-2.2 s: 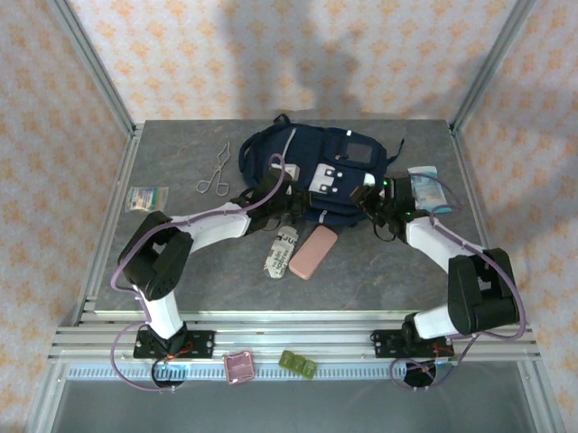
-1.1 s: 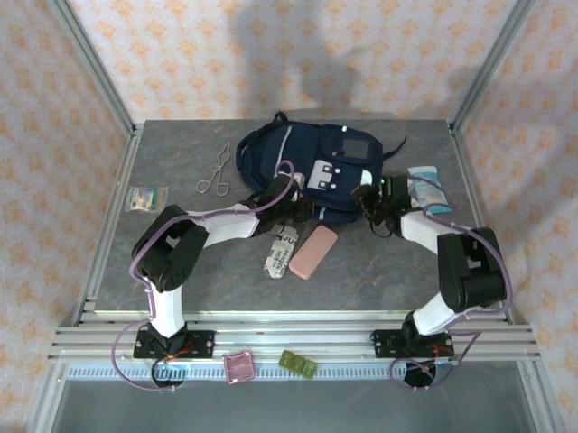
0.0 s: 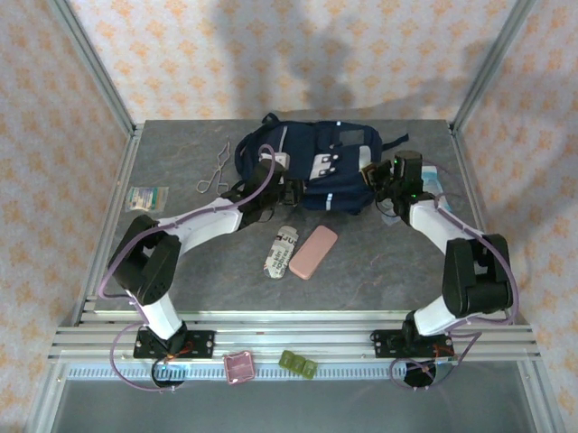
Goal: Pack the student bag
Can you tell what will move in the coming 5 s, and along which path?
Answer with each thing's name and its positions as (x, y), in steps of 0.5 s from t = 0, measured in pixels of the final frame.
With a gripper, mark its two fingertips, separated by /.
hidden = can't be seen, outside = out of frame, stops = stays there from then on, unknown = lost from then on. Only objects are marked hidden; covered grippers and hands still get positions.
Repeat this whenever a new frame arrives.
left gripper: (304, 189)/(303, 197) (317, 189)/(315, 198) (316, 186)/(314, 194) (314, 182)/(313, 190) (313, 180)/(312, 188) (309, 185)/(307, 191) (304, 187)/(302, 193) (286, 192)/(285, 196) (297, 184)/(296, 192) (307, 188)/(304, 197) (304, 198)/(301, 203)
right gripper: (362, 172)/(365, 168) (360, 176)/(363, 171) (360, 181)/(363, 177) (360, 186)/(363, 182) (360, 189)/(363, 186) (360, 189)/(363, 186) (360, 191)/(363, 187) (360, 194)/(363, 190) (362, 192)/(365, 189) (364, 182)/(367, 179) (364, 182)/(367, 179)

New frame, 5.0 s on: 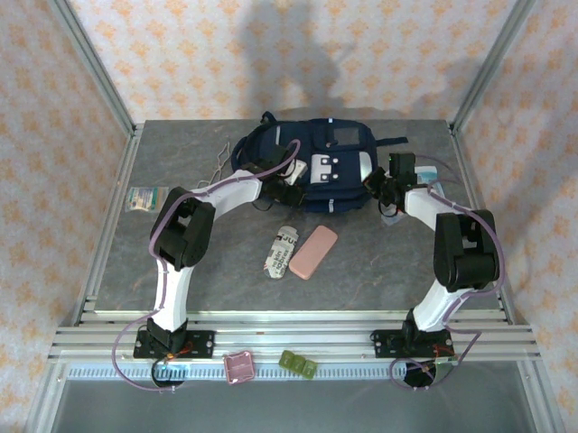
left gripper: (304, 198)/(301, 203) (305, 196)/(301, 203) (305, 196)/(301, 202) (306, 197)/(302, 202) (304, 198)/(301, 202) (300, 197)/(298, 201) (293, 193)/(292, 197) (287, 189)/(286, 193) (303, 203)/(300, 207) (307, 208)/(304, 214) (310, 214)/(305, 221)
right gripper: (364, 182)/(367, 179) (364, 182)/(367, 179) (364, 182)/(367, 179) (364, 182)/(367, 179) (364, 183)/(366, 179) (363, 183)/(365, 180) (362, 183)/(365, 180) (361, 183)/(364, 180) (361, 158)/(364, 154) (345, 217)/(333, 203) (339, 218)/(327, 205)

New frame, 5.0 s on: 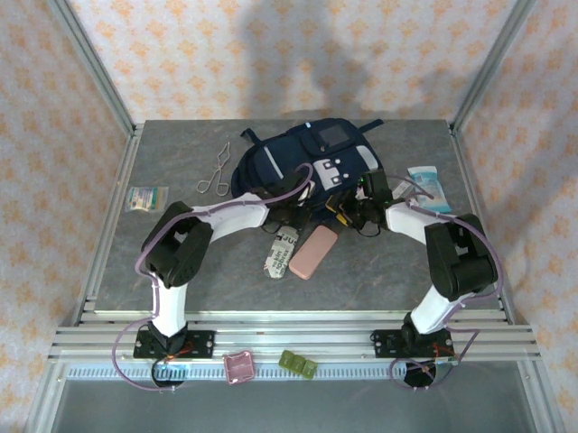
navy blue backpack: (309, 170) (309, 170) (309, 170) (308, 169) (309, 168) (305, 169) (307, 169) (307, 169) (310, 170) (307, 171) (297, 173)
left gripper: (310, 214)/(305, 221) (310, 214)/(306, 219) (308, 210)/(305, 215) (298, 210)/(296, 215) (284, 202)/(282, 207) (302, 213)/(299, 217) (307, 212)/(304, 216) (303, 214)/(301, 218) (273, 207)/(272, 211) (286, 206)/(285, 210) (310, 209)/(308, 214)
right gripper: (339, 218)/(327, 205) (338, 216)/(327, 204) (334, 216)/(322, 202) (325, 206)/(326, 201) (332, 196)/(334, 192) (341, 181)/(341, 174) (329, 207)/(323, 193) (319, 202)/(319, 196) (322, 197)/(324, 193) (332, 191)/(331, 184) (339, 189)/(332, 174)

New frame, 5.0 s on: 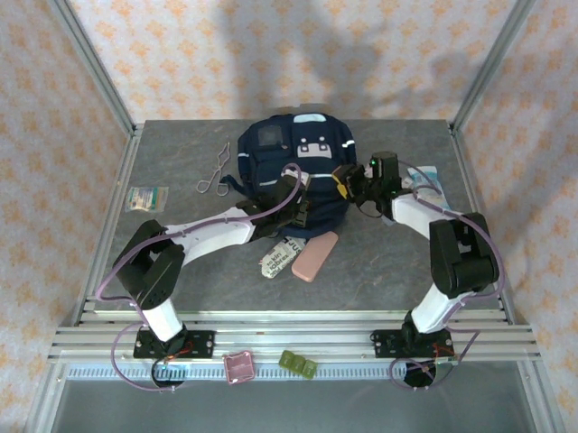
navy blue backpack: (297, 173) (297, 173) (298, 172) (302, 172) (310, 172) (307, 170) (299, 169) (292, 170) (284, 170) (279, 170) (275, 170)
left gripper: (310, 209)/(308, 214) (310, 209)/(308, 214) (309, 210)/(307, 215) (286, 211)/(284, 215) (274, 200)/(273, 204) (262, 190)/(261, 195) (254, 187)/(253, 191) (260, 191)/(258, 196) (265, 195)/(264, 200) (280, 200)/(276, 207) (297, 206)/(291, 214)
right gripper: (339, 189)/(332, 174) (329, 206)/(322, 189) (314, 207)/(312, 194) (316, 201)/(316, 195) (319, 197)/(320, 193) (321, 199)/(319, 192) (324, 202)/(319, 191) (329, 198)/(323, 187) (334, 194)/(328, 183) (337, 185)/(335, 176) (340, 175)/(343, 169)

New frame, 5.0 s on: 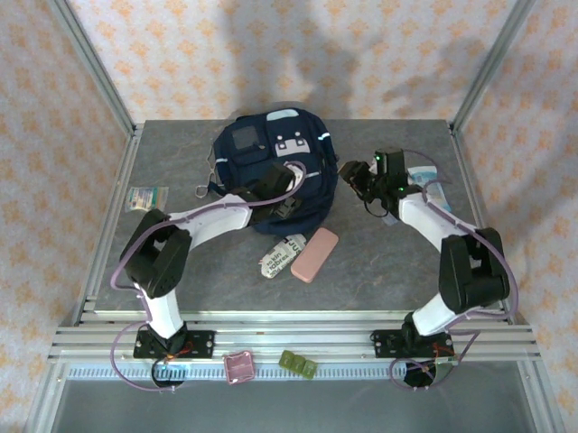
pink pencil case: (314, 255) (314, 255) (314, 255) (314, 255) (314, 255) (321, 251) (340, 245) (350, 243) (344, 229) (322, 202) (289, 189)
left gripper: (297, 206)/(291, 214) (299, 209)/(293, 216) (299, 206)/(295, 209) (288, 172)/(285, 176) (289, 171)/(286, 175) (289, 171)/(286, 175) (289, 171)/(286, 175) (289, 171)/(286, 175) (289, 170)/(286, 174) (286, 168)/(284, 172) (282, 163)/(279, 167)
right gripper: (340, 175)/(343, 169) (342, 187)/(345, 180) (345, 198)/(349, 192) (329, 220)/(331, 213) (303, 255)/(304, 245) (309, 259)/(306, 250) (333, 249)/(328, 243) (339, 256)/(331, 248) (338, 255)/(326, 247) (316, 225)/(308, 217) (286, 201)/(280, 190)

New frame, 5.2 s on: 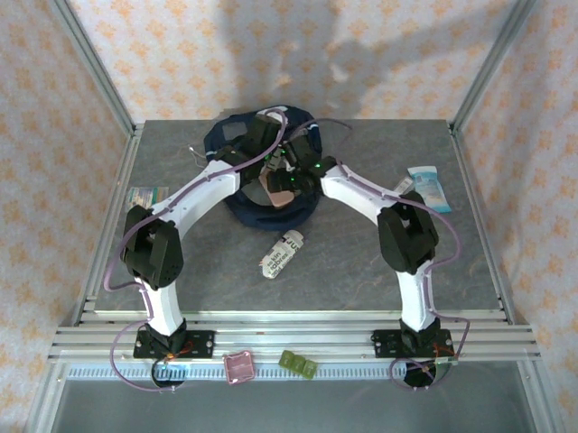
newspaper-print glasses case: (282, 254) (283, 254) (283, 254) (283, 254) (283, 254) (283, 255) (283, 255) (283, 255) (312, 242) (336, 240) (347, 249)
left gripper: (280, 161)/(277, 165) (284, 163)/(281, 167) (288, 169)/(285, 172) stops
right gripper: (275, 191)/(269, 180) (300, 208)/(298, 200) (289, 205)/(288, 198) (282, 198)/(281, 192) (275, 191)/(274, 187) (294, 200)/(295, 192) (266, 274)/(259, 261) (237, 276)/(229, 264) (277, 262)/(272, 248) (314, 253)/(308, 240) (333, 253)/(323, 242)

